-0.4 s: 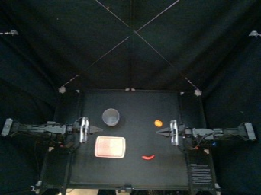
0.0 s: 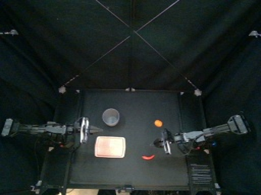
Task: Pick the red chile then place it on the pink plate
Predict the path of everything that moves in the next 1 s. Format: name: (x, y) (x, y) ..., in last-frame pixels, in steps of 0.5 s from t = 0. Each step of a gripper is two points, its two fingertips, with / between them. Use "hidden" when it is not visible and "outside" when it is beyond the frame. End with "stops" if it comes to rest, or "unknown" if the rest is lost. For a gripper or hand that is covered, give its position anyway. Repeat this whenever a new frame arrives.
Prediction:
right gripper: (150, 145)/(150, 145) (147, 156)/(147, 157) (144, 153)/(145, 162)

